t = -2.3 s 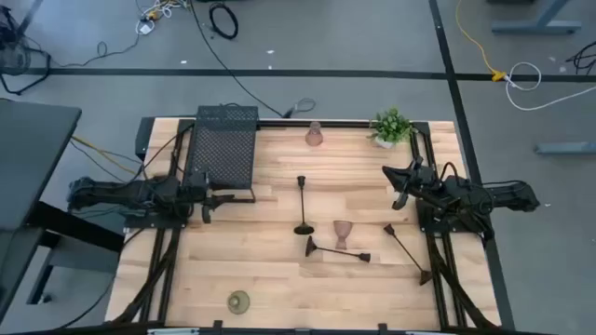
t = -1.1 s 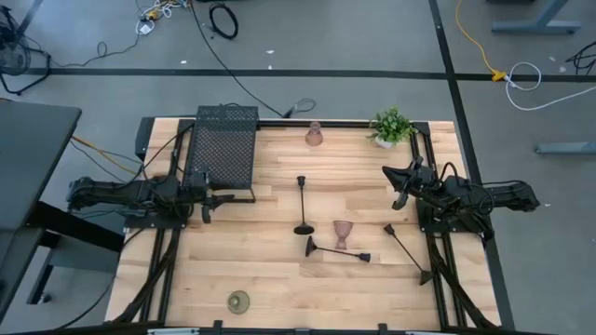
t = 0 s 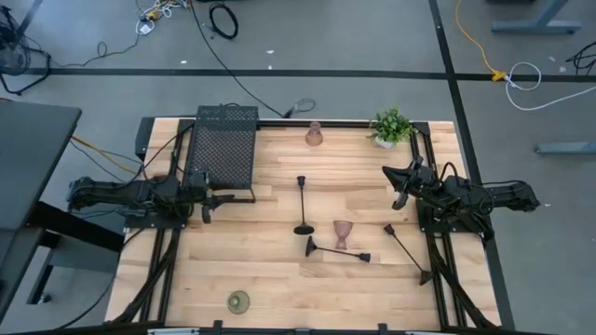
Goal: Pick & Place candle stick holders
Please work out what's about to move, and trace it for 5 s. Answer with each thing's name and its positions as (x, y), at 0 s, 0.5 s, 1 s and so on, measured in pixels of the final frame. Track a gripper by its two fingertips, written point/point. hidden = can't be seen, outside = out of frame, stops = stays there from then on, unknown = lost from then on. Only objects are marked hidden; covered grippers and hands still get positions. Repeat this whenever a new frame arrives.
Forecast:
robot's right gripper: (381, 168)/(382, 168) (381, 168)/(382, 168) (386, 163)/(386, 162) (404, 165)/(404, 164) (365, 163)/(365, 162) (331, 158)/(332, 157) (329, 152)/(330, 152) (333, 147)/(334, 147) (322, 151)/(330, 145) (309, 149)/(320, 141) (309, 142)/(321, 135)

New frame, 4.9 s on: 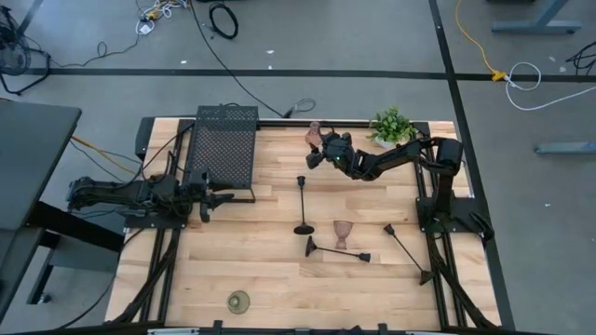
pink glass candle holder: (314, 135) (313, 135) (311, 135) (308, 134) (304, 133) (303, 133) (302, 132) (301, 131) (296, 131) (293, 133) (291, 134)
robot's right gripper: (309, 143)/(321, 136) (310, 137)/(322, 131) (304, 136)/(315, 130) (303, 133)/(315, 127) (299, 135)/(310, 128) (301, 134)/(306, 130) (300, 137)/(304, 134) (294, 136)/(305, 127) (289, 135)/(301, 126) (281, 135)/(292, 126) (282, 137)/(293, 128)

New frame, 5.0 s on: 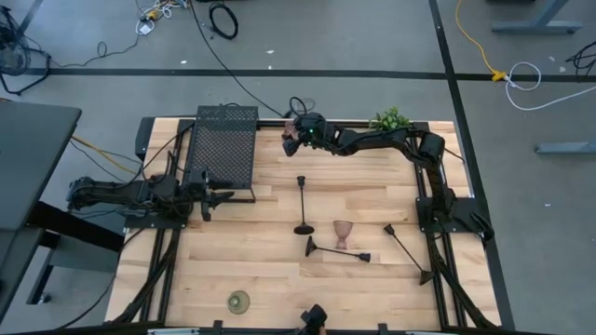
robot's right gripper: (282, 137)/(293, 128) (281, 139)/(293, 131) (285, 139)/(294, 132) (290, 137)/(295, 133) (295, 142)/(298, 139) (300, 149)/(303, 146) (289, 147)/(298, 138) (284, 144)/(296, 134) (283, 139)/(296, 129) (279, 136)/(292, 126) (283, 134)/(289, 130)

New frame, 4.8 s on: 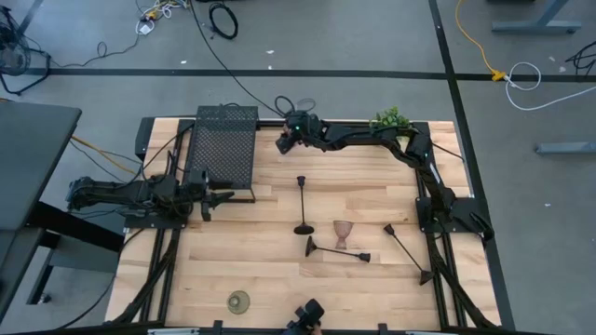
pink glass candle holder: (289, 135) (289, 135) (291, 131) (278, 137) (268, 146) (257, 155) (250, 163) (250, 170) (249, 173) stops
robot's left gripper: (234, 184)/(235, 193) (234, 184)/(235, 193) (234, 184)/(235, 193) (234, 184)/(235, 193) (233, 181)/(234, 190) (225, 162)/(227, 170) (227, 161)/(229, 170) (242, 160)/(245, 175) (252, 161)/(256, 176) (256, 164)/(259, 175) (256, 165)/(258, 174)
robot's right gripper: (281, 135)/(291, 128) (284, 134)/(289, 130) (286, 131)/(291, 127) (276, 132)/(280, 128) (266, 123)/(270, 117) (255, 146)/(259, 140) (249, 161)/(252, 154) (246, 170)/(248, 163) stops

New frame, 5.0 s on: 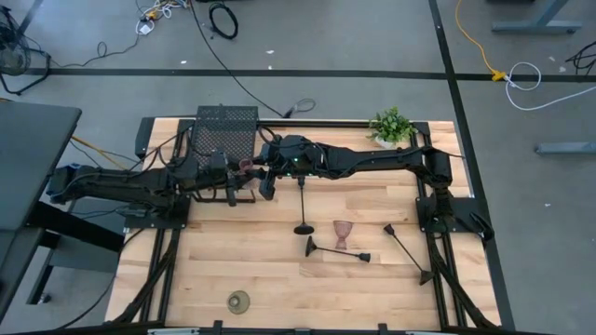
pink glass candle holder: (248, 174) (245, 174) (228, 156) (211, 137) (205, 127) (205, 122) (206, 118) stops
robot's left gripper: (256, 165)/(258, 174) (254, 166)/(257, 174) (234, 145)/(238, 151) (208, 120)/(215, 125) (203, 112)/(210, 115) (204, 106)/(212, 108) (203, 102)/(211, 103) (206, 102)/(214, 102) (205, 106)/(216, 107) stops
robot's right gripper: (245, 170)/(247, 162) (245, 163)/(249, 152) (249, 159)/(254, 148) (249, 173)/(252, 161) (249, 180)/(252, 168) (249, 183)/(251, 171) (252, 185)/(254, 173) stops

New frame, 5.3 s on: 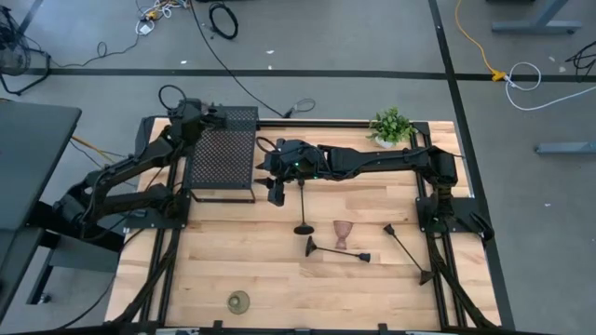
robot's left gripper: (200, 102)/(215, 104) (197, 100)/(212, 103) (216, 115)/(227, 124) (233, 164)/(233, 178) (234, 187)/(230, 202) (233, 193)/(228, 209) stops
robot's right gripper: (254, 181)/(256, 169) (254, 181)/(256, 169) (257, 183)/(259, 171) (279, 200)/(280, 192) (312, 216)/(315, 208) (337, 219)/(341, 212) (372, 237)/(378, 231) (399, 248)/(405, 244) (404, 249)/(411, 246) (409, 247)/(409, 246) (392, 233)/(393, 233)

